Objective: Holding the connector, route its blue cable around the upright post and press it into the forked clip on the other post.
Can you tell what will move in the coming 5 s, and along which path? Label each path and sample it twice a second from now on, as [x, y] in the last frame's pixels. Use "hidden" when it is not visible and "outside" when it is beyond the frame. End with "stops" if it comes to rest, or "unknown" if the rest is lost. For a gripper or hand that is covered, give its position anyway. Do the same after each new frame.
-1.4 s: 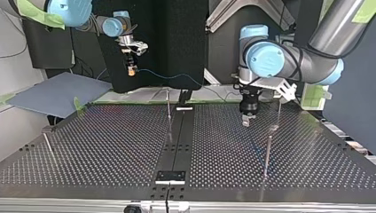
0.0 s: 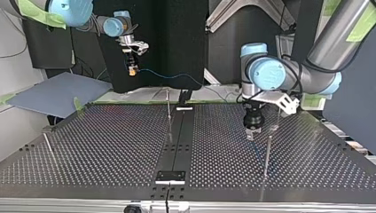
robot's left gripper: [254, 134] [254, 141] [253, 141] [248, 138] [241, 127] [236, 122] [233, 114] [231, 111] [230, 104] [227, 100] [226, 97]

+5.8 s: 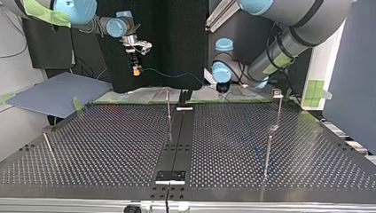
robot's left gripper: [223, 95] [218, 90] [212, 89] [204, 86] [197, 77] [191, 77] [185, 84] [187, 86] [187, 87] [187, 89] [183, 89]
robot's right gripper: [138, 71] [138, 71] [138, 71] [139, 71] [138, 71] [138, 71] [137, 72] [140, 74] [142, 75] [145, 77] [144, 78]

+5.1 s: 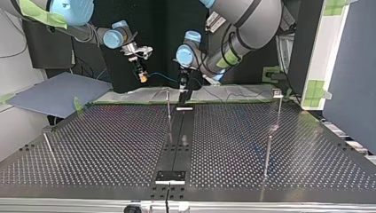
robot's right gripper: [145, 78] [145, 78] [144, 80] [144, 82] [144, 84] [144, 84] [143, 84] [142, 87] [140, 88] stops

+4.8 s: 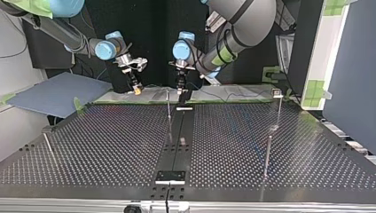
blue cable with connector: [216, 96] [216, 97] [215, 99] [215, 100] stops
robot's left gripper: [179, 93] [180, 93] [180, 96] [181, 98] [182, 98] [183, 96] [181, 100] [181, 103] [183, 103] [181, 98] [179, 96]
robot's right gripper: [139, 90] [139, 90] [139, 90] [139, 91] [138, 91] [139, 89] [138, 92] [136, 98] stops

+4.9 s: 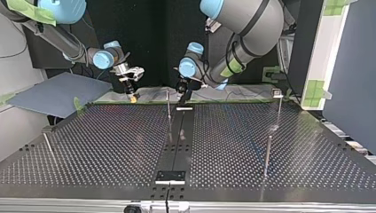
robot's left gripper: [179, 96] [179, 94] [175, 90] [174, 88] [174, 88] [174, 88] [175, 85] [171, 72] [180, 59] [194, 61] [198, 67]
robot's right gripper: [135, 98] [135, 98] [135, 98] [135, 98] [135, 98] [135, 98] [135, 97] [134, 97] [134, 97] [133, 96] [125, 99]

